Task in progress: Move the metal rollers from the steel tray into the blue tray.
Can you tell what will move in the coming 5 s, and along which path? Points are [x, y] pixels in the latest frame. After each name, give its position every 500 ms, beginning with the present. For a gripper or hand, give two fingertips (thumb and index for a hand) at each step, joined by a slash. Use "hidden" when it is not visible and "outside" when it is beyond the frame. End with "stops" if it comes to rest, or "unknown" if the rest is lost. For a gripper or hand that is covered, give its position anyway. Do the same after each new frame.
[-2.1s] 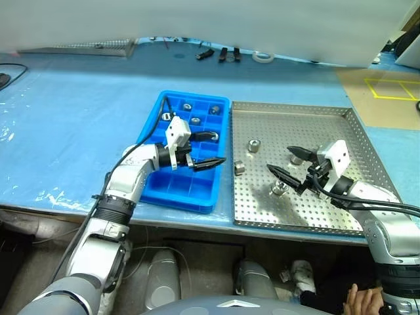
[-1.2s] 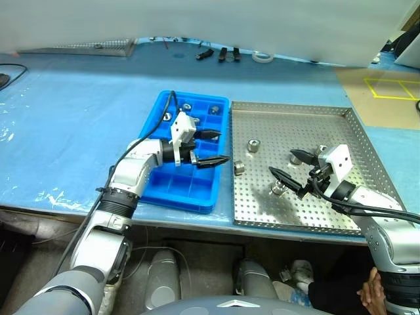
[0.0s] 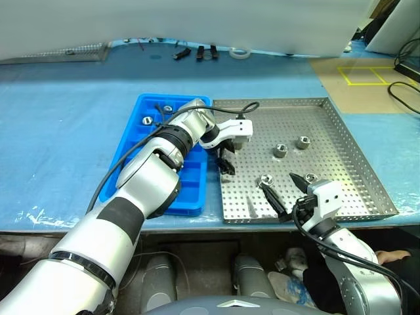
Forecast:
metal roller: [224, 167] [219, 172] [215, 168] [215, 166] [222, 152] [218, 129] [184, 127] [165, 135] [162, 141] [155, 146] [137, 153]
metal roller: [266, 181] [259, 179] [254, 179] [253, 178] [255, 179] [268, 184] [284, 190] [288, 192] [286, 190] [282, 188] [267, 181]
metal roller: [237, 143] hidden hidden hidden [226, 143] [240, 144] [254, 146] hidden hidden [259, 146] hidden
metal roller: [310, 180] [303, 177] [297, 174] [295, 174] [297, 175] [301, 177] hidden hidden hidden hidden [311, 180]
metal roller: [280, 151] [272, 148] [267, 147] [265, 147] [268, 147] [273, 149] hidden hidden hidden hidden [282, 150]
metal roller: [303, 142] [294, 140] [288, 138] [286, 137] [289, 138] [307, 145] [329, 154] [335, 157] [332, 155] [326, 152] [304, 142]
left gripper: [234, 174]/[234, 152] [224, 180]/[225, 164] [216, 175]/[219, 164] [220, 173]/[221, 163] [232, 160]/[231, 149] [230, 135]/[227, 124] [196, 127]/[188, 117] [184, 129]/[174, 119] [198, 125]/[187, 112] [221, 132]/[210, 114] [267, 176]/[262, 152]
right gripper: [261, 183]/[289, 173] [266, 186]/[295, 178] [268, 189]/[298, 182] [267, 186]/[297, 179] [262, 176]/[291, 166] [243, 162]/[267, 142] [221, 159]/[236, 133] [218, 159]/[233, 135] [229, 157]/[246, 135] [247, 159]/[268, 140] [285, 178]/[317, 163]
hand on the right: [409, 254]/[379, 262] [401, 244]/[369, 255] outside outside outside outside outside outside outside outside outside

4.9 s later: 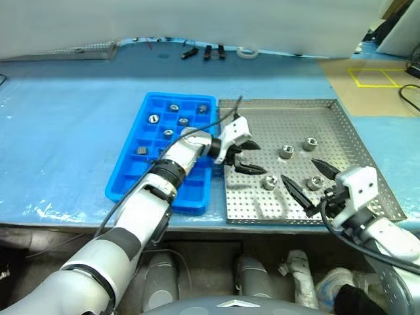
metal roller: [142, 150] [117, 161] [112, 167] [110, 167] hidden [171, 143] [175, 142] [175, 142] hidden [138, 153] [134, 155]
metal roller: [270, 182] [251, 177] [246, 174] [253, 159] [198, 143] [164, 148] [148, 167] [156, 175] [154, 176] [130, 188] [122, 193]
metal roller: hidden [220, 140] [215, 140] [213, 140] [243, 143] hidden hidden hidden [268, 148] [244, 143] [235, 144]
metal roller: [316, 182] [292, 171] [285, 168] [284, 167] hidden hidden hidden hidden hidden hidden [305, 177]
metal roller: [287, 152] [263, 144] [257, 142] [255, 142] [286, 152] hidden hidden hidden hidden [283, 150] [278, 148]
metal roller: [310, 144] [283, 134] [276, 133] [274, 132] hidden [347, 162] [351, 165] [350, 165] [341, 159] [312, 145] [300, 140]
left gripper: [267, 172]/[261, 148] [269, 194]/[266, 169] [254, 188]/[253, 169] [263, 169]/[259, 156] [209, 150]/[206, 136] [178, 151]/[171, 140] [162, 169]/[151, 158] [170, 167]/[152, 150] [208, 134]/[190, 116] [251, 143]/[233, 130] [249, 148]/[234, 138]
right gripper: [281, 175]/[312, 159] [301, 190]/[339, 179] [295, 184]/[333, 173] [285, 177]/[319, 164] [247, 156]/[266, 132] [207, 158]/[216, 130] [211, 173]/[217, 143] [212, 169]/[220, 139] [226, 155]/[242, 129] [254, 157]/[282, 138] [265, 161]/[298, 146]

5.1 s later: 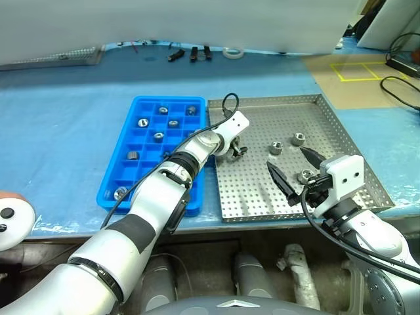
metal roller: [133, 156] [129, 157] [127, 158] [144, 152] [167, 144] [168, 143] hidden hidden hidden [145, 150] hidden
metal roller: [121, 194] [117, 196] [114, 198] hidden hidden hidden [150, 178] hidden hidden hidden hidden
metal roller: [234, 144] [236, 141] [239, 134] [211, 142] [175, 158] [178, 156] [177, 164] hidden hidden hidden hidden
metal roller: [305, 177] [302, 175] [300, 175] hidden hidden hidden hidden hidden hidden [315, 178] [295, 160]
metal roller: [276, 148] [273, 147] [272, 146] hidden hidden hidden hidden hidden hidden [289, 152] hidden
metal roller: [299, 139] [295, 138] [294, 137] [315, 146] [343, 159] [343, 159] [339, 157] [328, 152] [318, 147] [313, 145] hidden
left gripper: [247, 149]/[232, 139] [249, 146]/[237, 135] [252, 141]/[245, 129] [222, 147]/[215, 135] [186, 162]/[178, 151] [188, 159]/[178, 150] [205, 144]/[193, 129] [228, 153]/[215, 132] [253, 165]/[245, 140] [264, 170]/[257, 143] [243, 160]/[236, 135]
right gripper: [266, 161]/[300, 147] [263, 160]/[295, 143] [258, 157]/[288, 138] [238, 161]/[258, 137] [212, 165]/[220, 136] [213, 167]/[221, 138] [222, 163]/[234, 135] [249, 168]/[267, 147] [279, 175]/[304, 163] [294, 176]/[321, 168] [276, 159]/[295, 151]

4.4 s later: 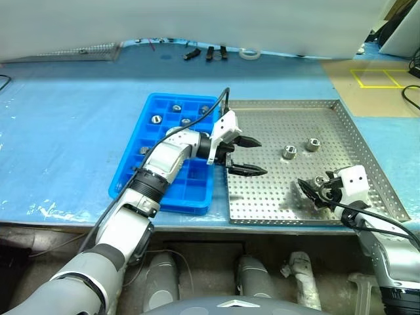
metal roller: [145, 150] hidden hidden hidden hidden [173, 142] [174, 141] hidden hidden hidden hidden
metal roller: hidden hidden [133, 188] [144, 180] [151, 177] [157, 175] [159, 174] [157, 175] hidden hidden hidden
metal roller: hidden hidden [158, 170] [171, 166] [178, 164] [183, 162] [184, 162] [182, 163] [169, 166] [159, 169] [160, 169]
metal roller: [320, 182] [299, 164] [278, 146] [240, 138] [223, 145] [210, 144] [209, 150] [206, 149] [193, 151] hidden hidden
metal roller: [289, 152] hidden hidden hidden hidden [321, 168] [322, 169] [318, 167] [301, 160] [288, 154] [287, 156]
metal roller: [313, 145] hidden hidden [332, 154] [341, 160] [348, 164] [350, 165] hidden hidden hidden hidden
left gripper: [268, 172]/[262, 145] [247, 162]/[240, 136] [227, 152]/[218, 128] [196, 149]/[181, 129] [188, 151]/[170, 132] [182, 152]/[162, 134] [184, 153]/[165, 135] [213, 143]/[197, 124] [228, 145]/[215, 125] [240, 149]/[227, 127] [237, 148]/[224, 127]
right gripper: [298, 179]/[326, 172] [279, 163]/[301, 155] [261, 146]/[275, 137] [226, 142]/[234, 130] [211, 150]/[217, 137] [200, 150]/[205, 137] [199, 146]/[211, 129] [249, 100]/[271, 85] [261, 129]/[282, 120] [272, 153]/[291, 148] [275, 151]/[289, 148]

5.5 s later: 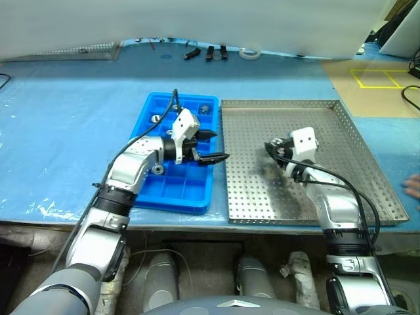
metal roller: hidden [147, 179] [163, 172] [161, 173] [155, 175] hidden [137, 182] stops
metal roller: [157, 169] [172, 166] [188, 161] [185, 161] [176, 162] [159, 167] stops
metal roller: hidden [199, 150] [214, 148] [212, 148] [206, 148] hidden [187, 149] stops
metal roller: [277, 144] [218, 145] [199, 170] [199, 179] [192, 186] [176, 189] stops
metal roller: [313, 144] [334, 156] [354, 169] [351, 166] hidden [234, 169] [237, 172] [239, 172] [238, 170] [236, 169] [235, 162]
left gripper: [230, 156]/[218, 134] [191, 159]/[177, 139] [177, 176]/[158, 156] [188, 163]/[171, 143] [209, 152]/[195, 131] [234, 152]/[224, 130] [225, 153]/[215, 131] [218, 155]/[207, 133] [217, 155]/[206, 133] [216, 155]/[205, 134] [210, 158]/[199, 136]
right gripper: [265, 143]/[279, 138] [208, 152]/[211, 139] [194, 176]/[198, 158] [203, 163]/[213, 141] [232, 139]/[245, 119] [284, 133]/[298, 116] [255, 144]/[276, 134] [241, 160]/[258, 149] [236, 166]/[248, 155] [231, 173]/[238, 161] [229, 168]/[235, 156]
hand on the left: outside outside outside outside outside [419, 189]/[410, 193] [418, 177]/[402, 180] [418, 175]/[402, 177] stops
hand on the right: [417, 207]/[405, 190] [419, 220]/[412, 207] outside outside outside [401, 149]/[381, 132] [407, 155]/[387, 137] [410, 158]/[390, 139] [410, 158]/[390, 139] [410, 158]/[390, 140] outside

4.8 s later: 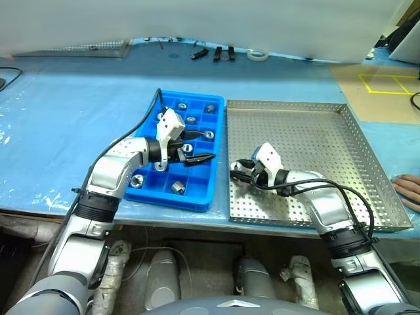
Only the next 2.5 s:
metal roller: [136, 181] [136, 181] [153, 174] stops
metal roller: [160, 165] hidden [177, 161] stops
metal roller: [187, 148] [187, 148] [205, 146] stops
metal roller: [178, 188] [178, 188] [192, 184] stops
metal roller: [236, 167] [234, 155] [204, 159] [209, 164] [214, 169] [217, 171]
left gripper: [216, 156]/[205, 134] [201, 162]/[191, 139] [181, 180]/[165, 158] [186, 174]/[171, 152] [192, 167]/[177, 145] [198, 159]/[186, 137]
right gripper: [230, 173]/[236, 161] [228, 161]/[233, 148] [199, 166]/[203, 152] [209, 158]/[215, 139] [218, 150]/[227, 126] [234, 147]/[248, 124]

